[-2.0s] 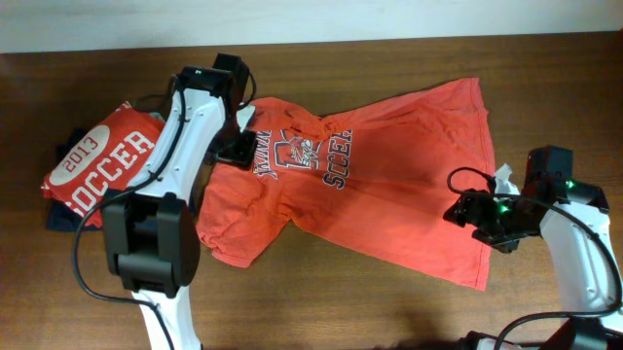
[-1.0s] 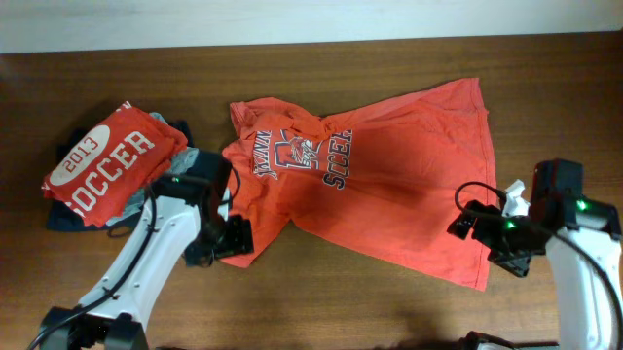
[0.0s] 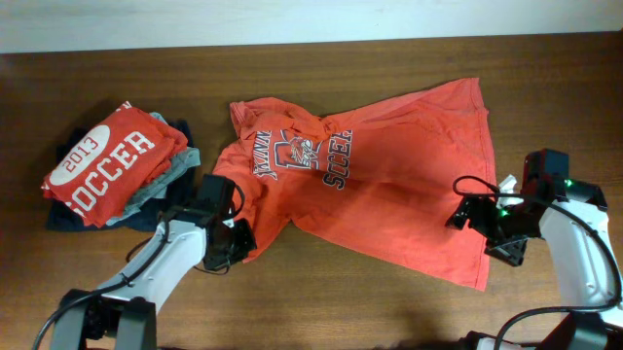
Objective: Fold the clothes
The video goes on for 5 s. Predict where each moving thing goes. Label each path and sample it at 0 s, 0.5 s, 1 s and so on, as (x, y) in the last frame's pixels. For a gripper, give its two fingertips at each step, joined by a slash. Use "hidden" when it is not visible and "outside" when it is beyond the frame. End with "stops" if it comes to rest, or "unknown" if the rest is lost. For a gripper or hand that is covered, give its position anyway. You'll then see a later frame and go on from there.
robot's left gripper: (243, 251)/(243, 251) (229, 212)/(229, 212) (227, 203)/(227, 203) stops
robot's right gripper: (447, 223)/(485, 249) (449, 222)/(487, 250) (438, 250)/(471, 283) (442, 253)/(468, 285) (443, 256)/(466, 288) (444, 257)/(466, 287) (438, 229)/(461, 251) (437, 251)/(463, 278) (432, 273)/(455, 306) (451, 262)/(465, 281) (467, 275)/(467, 275)

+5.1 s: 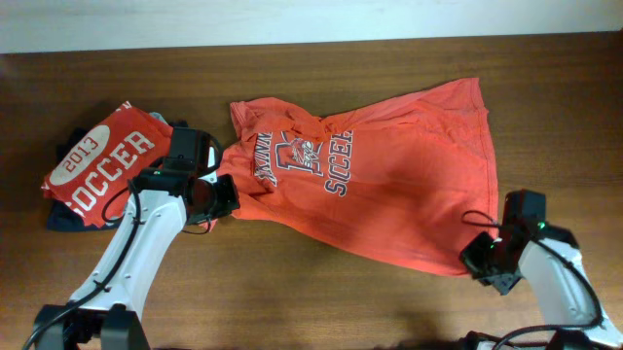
orange-red soccer T-shirt: (375, 178) (367, 174) (360, 170) (361, 170) (362, 170) (360, 172) (362, 165) (362, 164) (358, 171) stops
robot's left gripper: (225, 203)/(228, 203) (218, 196)/(233, 192) (230, 213)/(250, 212) (237, 239)/(259, 234) (239, 237)/(261, 232) (252, 239)/(252, 239) (239, 216)/(239, 216) (214, 200)/(220, 200) (222, 212)/(234, 211) (243, 240)/(260, 238) (248, 240)/(262, 238)
robot's right gripper: (471, 270)/(472, 271) (501, 221)/(501, 221) (502, 217)/(502, 217) (501, 216)/(501, 217) (501, 216)/(501, 217) (501, 216)/(501, 217) (501, 218)/(501, 218) (503, 215)/(504, 215) stops

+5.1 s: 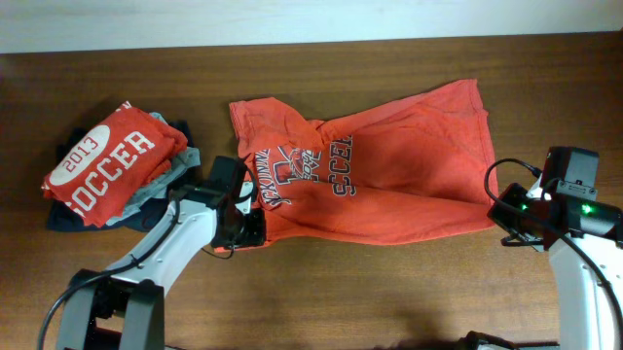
orange-red soccer T-shirt: (358, 171) (358, 171) (358, 171) (358, 171) (358, 171) (366, 159) (342, 170) (307, 230) (345, 233) (369, 175) (368, 156)
robot's left gripper: (248, 237)/(263, 235) (247, 235)/(262, 233) (242, 228)/(257, 226) (251, 226)/(251, 226) (252, 209)/(252, 209) (239, 168)/(239, 168) (189, 142)/(189, 142) (104, 165)/(104, 165) (172, 78)/(172, 78) (246, 19)/(246, 19) (267, 37)/(269, 38)
robot's right gripper: (504, 214)/(504, 215) (504, 215)/(504, 215) (504, 215)/(504, 215) (504, 215)/(504, 215) (504, 215)/(504, 215) (503, 214)/(503, 214) (538, 186)/(539, 186) (584, 181)/(585, 181) (574, 139)/(574, 139) (523, 72)/(524, 72) (476, 53)/(476, 53)

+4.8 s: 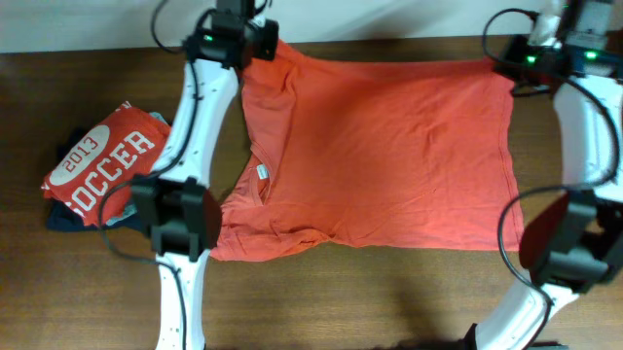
orange-red soccer T-shirt: (368, 156) (368, 157) (368, 158) (368, 158) (365, 158) (345, 156) stops
robot's left gripper: (263, 34)/(264, 34) (263, 35)/(269, 36) (240, 86)/(267, 93) (230, 95)/(247, 96) (255, 99)/(255, 99) (212, 57)/(214, 57) (195, 74)/(218, 73) (175, 56)/(203, 56) (197, 83)/(246, 94) (204, 176)/(243, 180) (208, 210)/(247, 208)
robot's right gripper: (494, 58)/(494, 59) (476, 48)/(478, 49) (486, 77)/(513, 92) (473, 104)/(499, 120) (472, 105)/(499, 121) (470, 105)/(497, 121) (475, 124)/(503, 140) (497, 116)/(528, 130) (520, 145)/(567, 158) (481, 187)/(516, 207) (487, 211)/(514, 237)

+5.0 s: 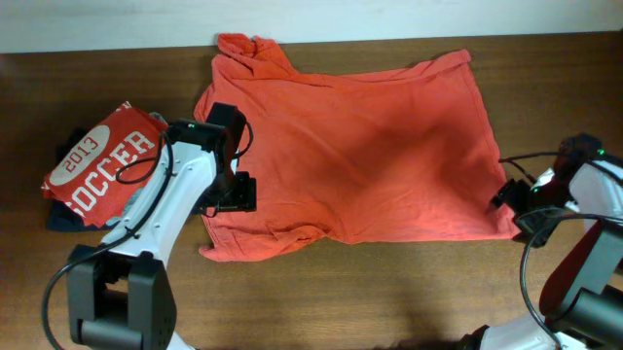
orange-red soccer T-shirt: (344, 157) (345, 158) (352, 163) (364, 170) stops
robot's left gripper: (208, 211)/(247, 208) (205, 209)/(244, 206) (206, 209)/(245, 206) (206, 213)/(248, 209) (222, 238)/(258, 234) (240, 264)/(274, 263) (254, 272)/(254, 272) (257, 222)/(257, 222) (230, 235)/(262, 238) (259, 245)/(285, 256) (259, 255)/(284, 267)
robot's right gripper: (486, 211)/(513, 237) (496, 223)/(507, 236) (526, 254)/(526, 254) (523, 244)/(541, 267) (534, 193)/(556, 229) (502, 181)/(529, 211) stops

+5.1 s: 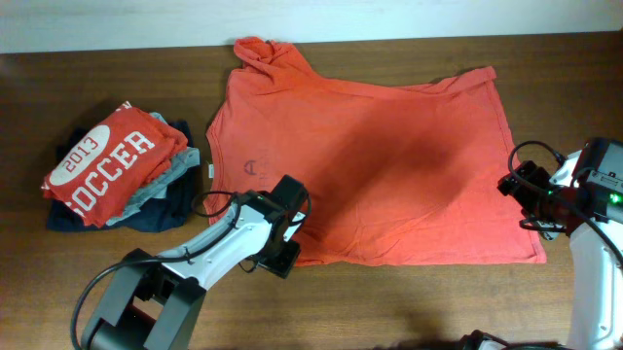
robot's left gripper: (260, 256)/(283, 268) (271, 261)/(293, 275) (272, 254)/(292, 267) (274, 258)/(292, 269) (277, 259)/(277, 259) (272, 270)/(272, 270) (276, 265)/(276, 265) (294, 206)/(294, 206) (284, 175)/(284, 175) (283, 177)/(283, 177) (281, 180)/(281, 180)
robot's right gripper: (500, 180)/(528, 210) (500, 180)/(528, 210) (500, 180)/(528, 210) (500, 180)/(528, 210) (500, 181)/(528, 211) (500, 181)/(527, 210) (500, 181)/(527, 211) (500, 186)/(528, 215) (502, 212)/(528, 244) (509, 243)/(530, 278) (513, 251)/(523, 269)

